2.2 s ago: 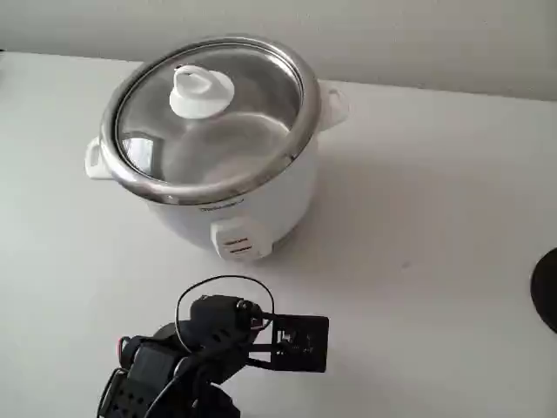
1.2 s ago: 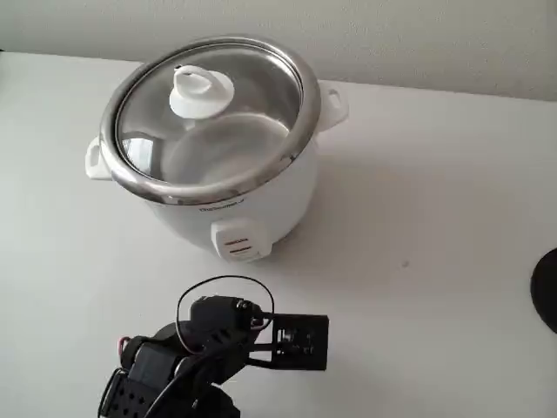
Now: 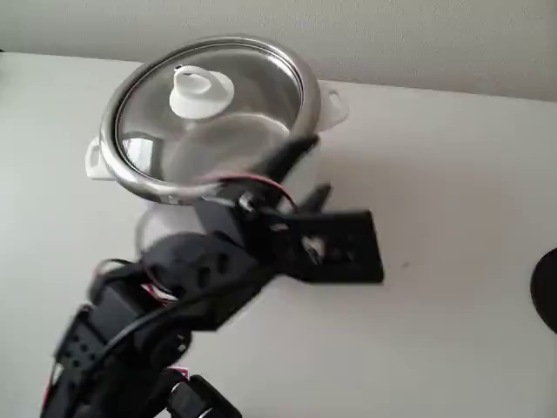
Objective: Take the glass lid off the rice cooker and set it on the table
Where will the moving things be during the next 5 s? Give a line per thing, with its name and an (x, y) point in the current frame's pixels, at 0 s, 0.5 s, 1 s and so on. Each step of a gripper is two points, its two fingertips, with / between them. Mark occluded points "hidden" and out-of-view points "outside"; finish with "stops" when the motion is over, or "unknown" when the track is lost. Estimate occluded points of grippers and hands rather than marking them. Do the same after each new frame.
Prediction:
glass lid with white knob: (209, 114) (209, 114) (209, 114) (209, 114) (211, 101) (283, 99) (438, 155) (465, 239) (418, 241) (410, 236) (415, 233)
gripper: (332, 180)/(323, 139) (199, 94)/(182, 47) (185, 81)/(173, 37) (212, 61)/(203, 18) (223, 27)/(222, 25) outside (456, 41)/(456, 40) (507, 169)/(507, 169) (433, 185)/(434, 184) (421, 210)/(426, 197) (424, 206)/(432, 182)

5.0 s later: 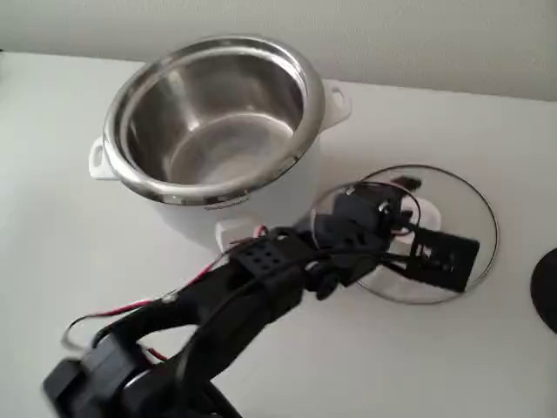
gripper: (424, 206)/(432, 182) (344, 160)/(344, 128) (263, 241)/(263, 225) (271, 309)/(271, 308) (277, 331)/(277, 331) (277, 331)/(277, 331) (277, 331)/(277, 331) (277, 331)/(277, 331) (269, 327)/(269, 327) stops

